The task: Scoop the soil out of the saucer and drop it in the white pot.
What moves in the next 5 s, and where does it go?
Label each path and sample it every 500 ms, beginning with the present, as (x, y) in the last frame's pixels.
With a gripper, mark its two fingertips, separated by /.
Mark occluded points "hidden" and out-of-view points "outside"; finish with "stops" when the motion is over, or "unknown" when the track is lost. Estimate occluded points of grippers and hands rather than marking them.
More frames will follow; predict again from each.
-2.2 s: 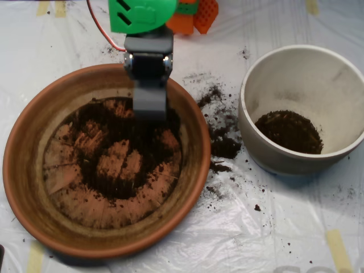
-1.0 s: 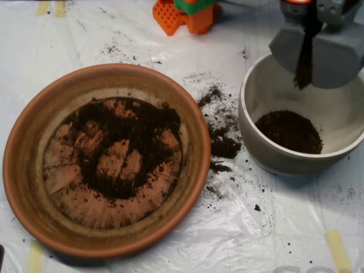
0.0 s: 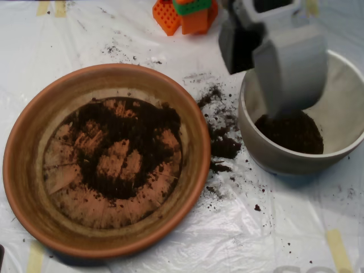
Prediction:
gripper: (256, 77)/(289, 105) (156, 101)/(147, 140) (144, 121)/(151, 165) (145, 131)/(159, 173) (138, 140)/(143, 157) (147, 124)/(147, 124) (165, 116)/(165, 116) (230, 88)/(230, 88) (310, 76)/(322, 78) (299, 76)/(362, 91) (237, 75)/(256, 93)

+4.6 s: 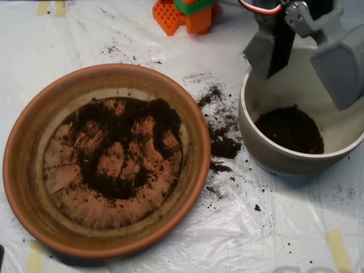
gripper: (295, 77)/(355, 93) (213, 83)/(220, 107) (152, 107)/(138, 156) (131, 109)/(112, 159) (126, 118)/(105, 174) (127, 133)/(108, 196) (127, 134)/(119, 200) (124, 133)/(120, 190) (125, 121)/(123, 158) (123, 124)/(121, 152) (123, 115)/(123, 120)

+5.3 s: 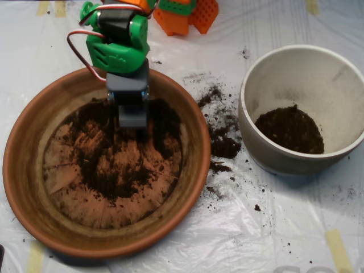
gripper: (136, 117)/(135, 118) (162, 124)/(162, 125) (202, 109)/(203, 110) (304, 93)/(306, 94) (277, 92)/(319, 116) (207, 82)/(214, 108) (138, 112)/(119, 156) (124, 125)/(104, 185) (112, 141)/(92, 204) (106, 155)/(99, 185) (103, 143)/(97, 173)

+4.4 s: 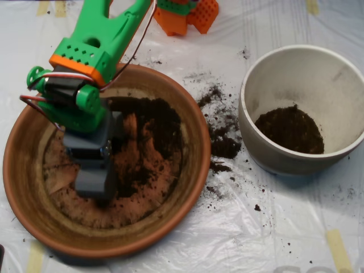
gripper: (108, 155)/(99, 193) (100, 149)/(94, 178) (113, 129)/(109, 150) (119, 120)/(119, 122) (138, 123)/(138, 123) (173, 115)/(173, 115) (263, 84)/(264, 84) (295, 87)/(339, 106) (258, 79)/(295, 105) (162, 100)/(159, 139) (151, 109)/(141, 156)

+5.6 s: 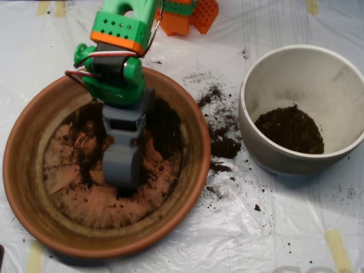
gripper: (140, 126)/(126, 183) (136, 140)/(122, 200) (136, 141)/(125, 201) (137, 131)/(131, 186) (140, 121)/(139, 144) (144, 117)/(144, 117) (160, 122)/(160, 122) (178, 116)/(178, 116) (271, 103)/(271, 103) (295, 102)/(347, 134) (224, 94)/(249, 133)

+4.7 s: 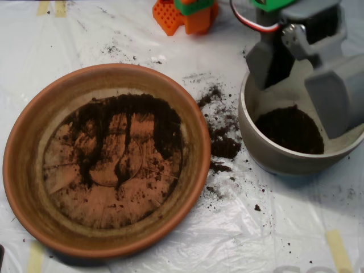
gripper: (292, 92)/(347, 126) (177, 111)/(191, 156) (157, 116)/(175, 153) (159, 118)/(181, 149) (164, 127)/(177, 143) (148, 116)/(149, 117) (150, 109)/(150, 109) (188, 112)/(188, 112) (249, 84)/(249, 84) (293, 79)/(342, 98) (247, 77)/(280, 104)

